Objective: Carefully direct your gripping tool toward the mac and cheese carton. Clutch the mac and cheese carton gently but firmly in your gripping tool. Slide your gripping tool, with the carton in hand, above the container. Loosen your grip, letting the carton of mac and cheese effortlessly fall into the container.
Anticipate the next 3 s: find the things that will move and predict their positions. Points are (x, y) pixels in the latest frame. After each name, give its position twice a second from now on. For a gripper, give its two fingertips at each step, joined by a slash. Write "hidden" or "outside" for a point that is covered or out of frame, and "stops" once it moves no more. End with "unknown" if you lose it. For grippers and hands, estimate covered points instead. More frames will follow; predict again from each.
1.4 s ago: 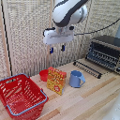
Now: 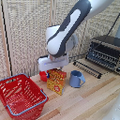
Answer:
yellow and orange mac and cheese carton: (56, 81) (56, 79) (56, 77) (58, 62) (48, 52) (36, 52) (21, 69)
gripper: (61, 73)/(50, 75) (58, 75)/(52, 76) (57, 69)/(54, 70) (59, 55)/(55, 56) (48, 45)/(44, 45) (36, 44)/(32, 44) (21, 60)/(16, 60)

